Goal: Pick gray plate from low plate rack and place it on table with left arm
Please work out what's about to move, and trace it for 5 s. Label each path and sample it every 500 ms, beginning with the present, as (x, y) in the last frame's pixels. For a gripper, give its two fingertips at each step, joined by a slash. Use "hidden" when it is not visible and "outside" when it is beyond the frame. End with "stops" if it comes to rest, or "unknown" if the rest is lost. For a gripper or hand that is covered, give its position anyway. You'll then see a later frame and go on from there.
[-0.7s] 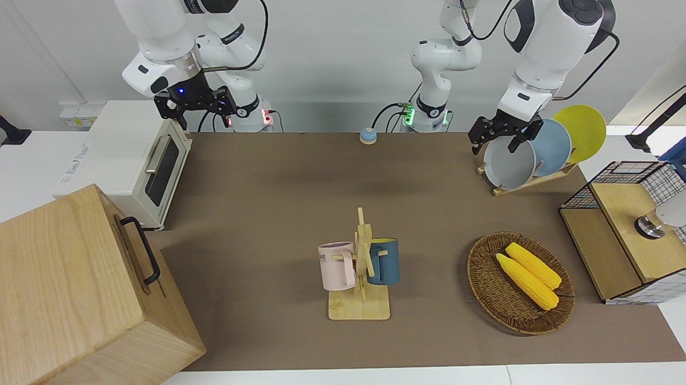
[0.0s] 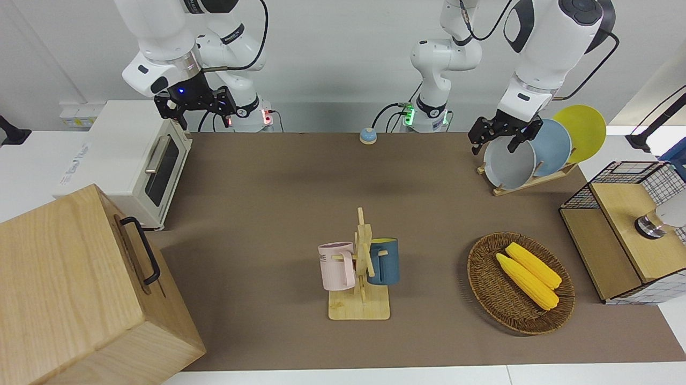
gray plate: (510, 163) (510, 163) (510, 163) (510, 163) (510, 163) (508, 162) (510, 160) (517, 152) (525, 138) (515, 133) (487, 146)
right gripper: (475, 154)/(511, 152) (492, 154)/(527, 149) (509, 154)/(543, 146) (524, 154)/(557, 144) (510, 160)/(534, 154) (517, 159)/(523, 157) (518, 158)/(522, 156) (526, 149)/(530, 147) (535, 135)/(539, 132) (526, 130)/(530, 128) (498, 143)/(501, 143)

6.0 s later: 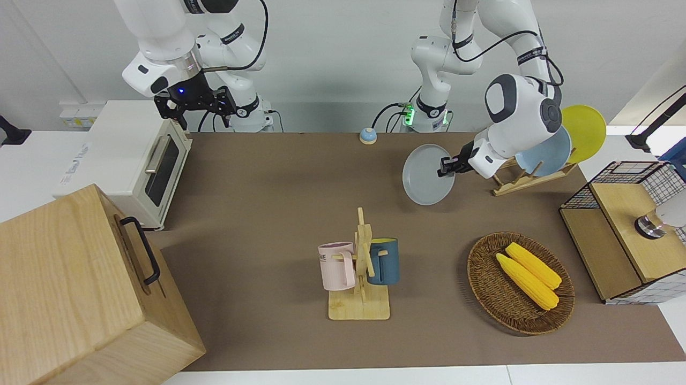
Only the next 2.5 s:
gray plate: (429, 174) (418, 183) (418, 184) (415, 193) (412, 195) (411, 197)
right gripper: (438, 172)/(441, 175) (426, 181)/(428, 184) (423, 180)/(424, 184) (432, 179)/(435, 184) (465, 169)/(489, 169) (482, 164)/(518, 161)

